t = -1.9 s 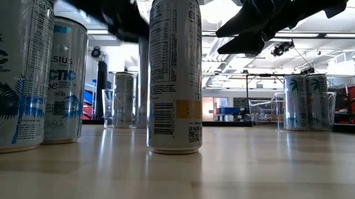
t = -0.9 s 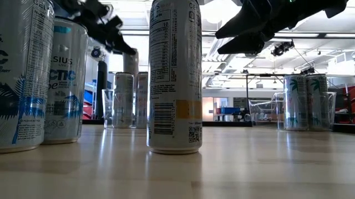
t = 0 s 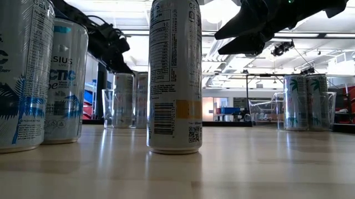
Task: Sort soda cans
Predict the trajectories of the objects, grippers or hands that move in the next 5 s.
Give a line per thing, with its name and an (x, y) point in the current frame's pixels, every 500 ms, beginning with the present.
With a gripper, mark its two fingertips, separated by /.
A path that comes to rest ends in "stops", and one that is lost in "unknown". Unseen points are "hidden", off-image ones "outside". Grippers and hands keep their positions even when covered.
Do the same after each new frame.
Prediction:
Celsius Tropical Vibe can with orange band: (175, 74) (175, 74) (175, 74) (175, 74) (175, 74) (175, 74) (175, 74) (175, 74) (175, 74) (174, 74) (184, 83)
robot's left gripper: (136, 81)/(135, 77) (136, 90)/(136, 87) (133, 90)/(133, 86) (133, 84)/(133, 80) (134, 84)/(134, 81) (132, 84)/(131, 80) (135, 77)/(134, 72) (137, 40)/(134, 32) (138, 4)/outside (144, 3)/outside (146, 18)/(151, 12)
robot's right gripper: (214, 37)/(218, 52) (214, 37)/(218, 52) (214, 37)/(218, 52) (215, 38)/(218, 53) (215, 38)/(218, 53) (215, 39)/(219, 54) (215, 39)/(218, 54) outside/(205, 25) outside/(164, 22) (174, 3)/(154, 33) (161, 40)/(165, 48)

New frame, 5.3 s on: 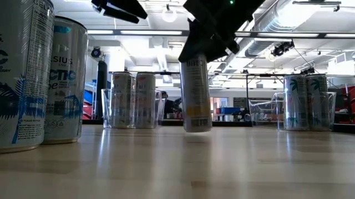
Celsius Tropical Vibe can with orange band: (195, 91) (179, 92) (176, 92) (176, 93) (176, 94) (175, 94) (174, 95) (173, 95) (174, 96) (176, 96) (179, 96)
robot's left gripper: (139, 21)/(148, 17) (137, 28)/(143, 23) (138, 29)/(142, 22) (141, 42)/(144, 38) (155, 73)/(155, 76) (165, 80)/(165, 81) (151, 85)/(150, 88) (161, 91)/(160, 98) (158, 88)/(156, 94) (162, 88)/(159, 94) (162, 91)/(161, 97)
robot's right gripper: (181, 60)/(192, 65) (165, 56)/(169, 62) (163, 51)/(164, 60) (172, 31)/(174, 41) (204, 61)/(204, 71) (189, 73)/(191, 80) (192, 85)/(197, 90) (189, 94)/(192, 98) (194, 87)/(195, 95) (188, 92)/(191, 96) (191, 86)/(193, 93)

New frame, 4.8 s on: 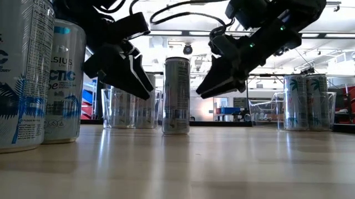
Celsius Tropical Vibe can with orange band: (176, 96) (182, 96) (182, 96) (182, 96) (182, 96) (184, 96) (186, 95) (185, 95) (187, 87) (182, 61) (163, 64)
robot's left gripper: (153, 90)/(150, 97) (169, 94)/(166, 99) (147, 100)/(143, 110) (158, 90)/(159, 98) (170, 100)/(171, 108) (172, 95)/(174, 102) (170, 90)/(173, 95) (148, 60)/(151, 63) (112, 41)/(118, 43) (104, 42)/(110, 46) (97, 45)/(103, 49)
robot's right gripper: (197, 93)/(201, 97) (191, 97)/(194, 102) (201, 93)/(205, 97) (198, 91)/(203, 97) (187, 87)/(193, 92) (180, 71)/(188, 80) (178, 63)/(186, 71) (178, 62)/(184, 68) (180, 57)/(186, 63) (180, 26)/(185, 33) (160, 34)/(165, 37)

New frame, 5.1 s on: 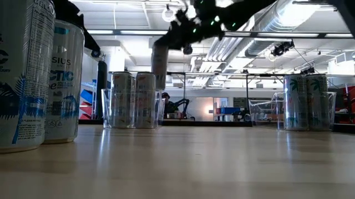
Celsius Tropical Vibe can with orange band: (159, 67) (148, 93) (151, 99) stops
blue and white Celsius Arctic Vibe can: (17, 72) (17, 72) (17, 72) (17, 72) (17, 72) (17, 72) (17, 72) (17, 72) (17, 72) (21, 72) (24, 72)
robot's left gripper: (95, 45)/(101, 49) (93, 45)/(98, 49) (93, 44)/(99, 48) (93, 44)/(99, 48) (93, 44)/(99, 48) (92, 41)/(97, 44) (62, 43)/(47, 35) outside outside outside outside
robot's right gripper: (155, 42)/(159, 46) (143, 67)/(147, 72) (143, 72)/(147, 77) (144, 74)/(148, 80) (146, 53)/(151, 60) (187, 10)/(189, 21) outside/(165, 20) (148, 22)/(149, 41) (160, 44)/(161, 58) (153, 22)/(157, 43) (146, 1)/(154, 27)

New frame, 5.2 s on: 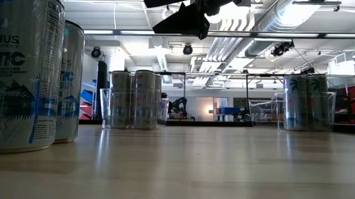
Celsius Peach Vibe can with pink band: hidden hidden hidden (133, 12) (156, 52) (176, 85) (181, 90) (181, 92) (178, 92) (188, 94) (192, 94)
robot's left gripper: outside (33, 71)/(34, 69) (81, 25)/(86, 20) (158, 22)/(155, 12) (186, 88)/(183, 81) (188, 93)/(183, 89) (192, 105)/(187, 102) (183, 101)/(180, 101) (174, 110)/(172, 112) (173, 92)/(172, 91) (177, 86)/(182, 85)
robot's right gripper: (146, 5)/(154, 30) (154, 13)/(160, 35) outside/(196, 6) (215, 13)/(216, 25) (232, 67)/(238, 72) (215, 55)/(225, 65) (201, 33)/(208, 47) (187, 53)/(191, 62) (200, 45)/(198, 64) (205, 75)/(210, 82) (200, 73)/(202, 83)

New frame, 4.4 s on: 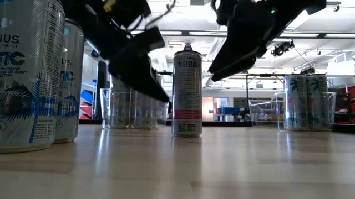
Celsius Peach Vibe can with pink band: (187, 94) (191, 94) (196, 94) (200, 94) (204, 94) (203, 95) (212, 82) (223, 67) (237, 64) (256, 79) (274, 94)
robot's left gripper: (169, 100)/(168, 101) (178, 86)/(182, 85) (172, 81)/(176, 80) (184, 83)/(191, 80) (178, 78)/(186, 75) (162, 61)/(168, 59) (160, 63)/(165, 62) stops
robot's right gripper: (209, 72)/(212, 81) (196, 71)/(198, 81) (233, 88)/(232, 95) (209, 75)/(209, 82) (235, 82)/(234, 89) (206, 59)/(210, 64) (191, 55)/(195, 63) (192, 62)/(197, 67) (244, 36)/(252, 37) (254, 62)/(262, 62) (260, 80)/(268, 79)

